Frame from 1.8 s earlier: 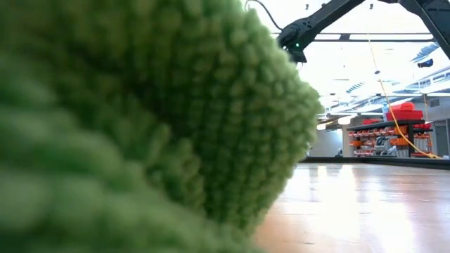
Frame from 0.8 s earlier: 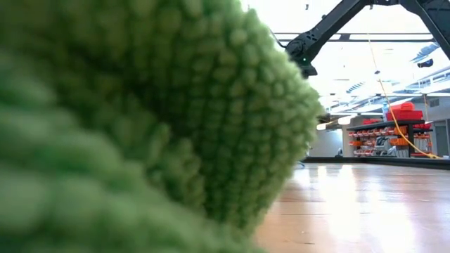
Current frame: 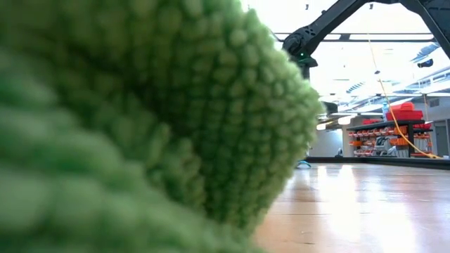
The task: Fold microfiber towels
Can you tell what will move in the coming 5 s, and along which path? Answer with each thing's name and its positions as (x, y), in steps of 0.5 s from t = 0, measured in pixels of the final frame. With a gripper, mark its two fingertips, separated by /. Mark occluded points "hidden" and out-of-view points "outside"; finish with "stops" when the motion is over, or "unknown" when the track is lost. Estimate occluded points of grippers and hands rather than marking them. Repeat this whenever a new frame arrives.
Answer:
blue microfiber towel: (269, 163) (269, 163) (269, 163) (270, 163) (273, 163) (276, 162) (279, 163) (281, 164) (282, 164) (287, 163) (289, 162)
robot's left gripper: (186, 143)/(186, 143) (190, 155)/(190, 155) (191, 164)/(191, 164) (199, 162)/(198, 163) (201, 162)/(201, 162) (201, 162)/(200, 162) (201, 162)/(200, 162) (201, 162)/(200, 162) (199, 162)/(197, 163) stops
robot's right gripper: (302, 147)/(299, 147) (299, 153)/(291, 154) (297, 160)/(287, 159) (293, 160)/(287, 159) (299, 161)/(297, 160) (305, 158)/(303, 158) (311, 158)/(306, 157) (310, 159)/(306, 159) (314, 160)/(312, 159) (322, 153)/(320, 153) (319, 154)/(319, 154)

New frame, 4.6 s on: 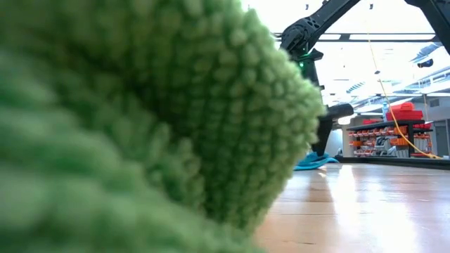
blue microfiber towel: (288, 162) (289, 162) (296, 163) (301, 165) stops
robot's left gripper: (198, 162)/(196, 163) (198, 162)/(196, 163) (195, 160)/(194, 160) (210, 142)/(208, 142) (218, 149)/(217, 150) (225, 154)/(223, 156) (226, 162)/(224, 165) (224, 159)/(223, 160) (229, 156)/(229, 158) (227, 157)/(226, 159) (223, 164)/(222, 166)
robot's right gripper: (322, 154)/(319, 153) (321, 154)/(320, 154) (334, 154)/(333, 154) (348, 166)/(346, 166) (352, 166)/(344, 167) (338, 150)/(331, 152) (329, 123)/(323, 125) (327, 119)/(322, 120) (325, 118)/(320, 120) stops

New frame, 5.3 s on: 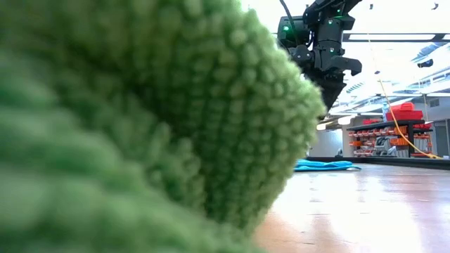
robot's left gripper: (223, 164)/(222, 166) (223, 165)/(223, 166) (228, 145)/(228, 145) (228, 149)/(227, 148) (228, 162)/(228, 162) (235, 148)/(231, 146) (223, 148)/(223, 149) (205, 166)/(204, 168) (202, 164)/(201, 166) (204, 150)/(193, 153) (205, 157)/(188, 163)
robot's right gripper: (321, 118)/(316, 120) (319, 118)/(314, 119) (318, 118)/(314, 119) (318, 118)/(313, 119) (317, 118)/(313, 119) (313, 149)/(309, 150) (332, 161)/(330, 161) (345, 165)/(343, 164) (350, 160)/(347, 160) (325, 156)/(322, 156) (309, 150)/(305, 151)

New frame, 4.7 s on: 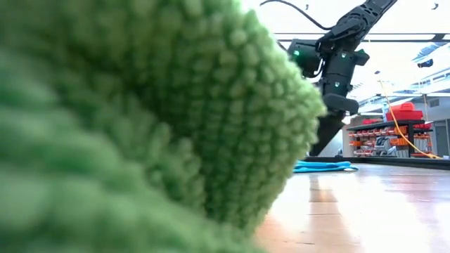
blue microfiber towel: (299, 167) (299, 167) (299, 167) (302, 167) (301, 167) (301, 167) (302, 167) (307, 169) (313, 170) stops
robot's left gripper: (202, 154)/(187, 159) (197, 156)/(181, 162) (196, 151)/(186, 156) (217, 139)/(209, 142) (234, 140)/(223, 145) (225, 148)/(215, 153) (228, 148)/(216, 153) (234, 147)/(218, 152) (242, 171)/(230, 175) (248, 157)/(232, 163) (262, 164)/(240, 175)
robot's right gripper: (315, 154)/(312, 154) (307, 149)/(303, 149) (288, 153)/(288, 154) (327, 172)/(329, 172) (302, 152)/(303, 151) (270, 136)/(270, 136) (296, 172)/(292, 172) (338, 175)/(326, 179) (358, 175)/(346, 177) (362, 174)/(350, 176) (350, 161)/(340, 165)

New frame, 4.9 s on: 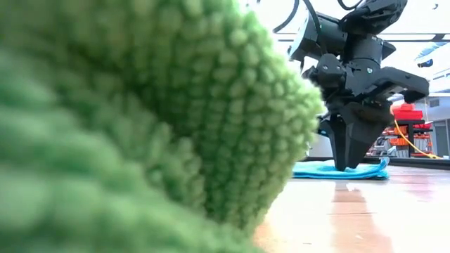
blue microfiber towel: (313, 169) (313, 169) (309, 168) (306, 167) (303, 167) (302, 164) (304, 164) (316, 153) (321, 134) (318, 116) (314, 111)
robot's left gripper: (262, 162)/(238, 174) (257, 169)/(247, 174) (251, 149)/(249, 149) (246, 140)/(246, 140) (247, 129)/(247, 129) (243, 126)/(242, 126) (244, 125)/(243, 125) (237, 107)/(236, 106) (244, 78)/(241, 77) (234, 48)/(231, 46) (244, 45)/(242, 43)
robot's right gripper: (351, 165)/(341, 168) (333, 145)/(324, 149) (312, 139)/(304, 139) (307, 154)/(301, 146) (312, 173)/(305, 161) (335, 182)/(326, 170) (353, 173)/(348, 171) (393, 133)/(391, 134) (381, 83)/(379, 84) (376, 23)/(375, 24) (368, 25)/(367, 26)

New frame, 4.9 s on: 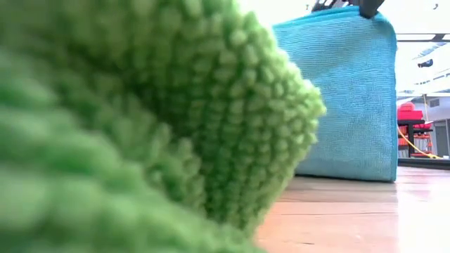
blue microfiber towel: (314, 107) (314, 128) (315, 143) (315, 154) (316, 164) (317, 166) stops
robot's left gripper: (241, 44)/(239, 43) (249, 71)/(248, 70) (259, 108)/(258, 108) (268, 127)/(268, 127) (268, 138)/(267, 139) (270, 121)/(267, 125) (275, 121)/(268, 121) (269, 127)/(262, 126) (273, 123)/(268, 122) (273, 124)/(266, 123) (269, 127)/(263, 125)
robot's right gripper: (369, 20)/(367, 21) (361, 75)/(360, 76) (365, 111)/(365, 111) (363, 142)/(363, 142) (371, 158)/(369, 158) (386, 157)/(377, 160) (374, 133)/(365, 137) (292, 139)/(289, 138) (301, 170)/(298, 167) (307, 136)/(304, 134) (365, 140)/(341, 137)

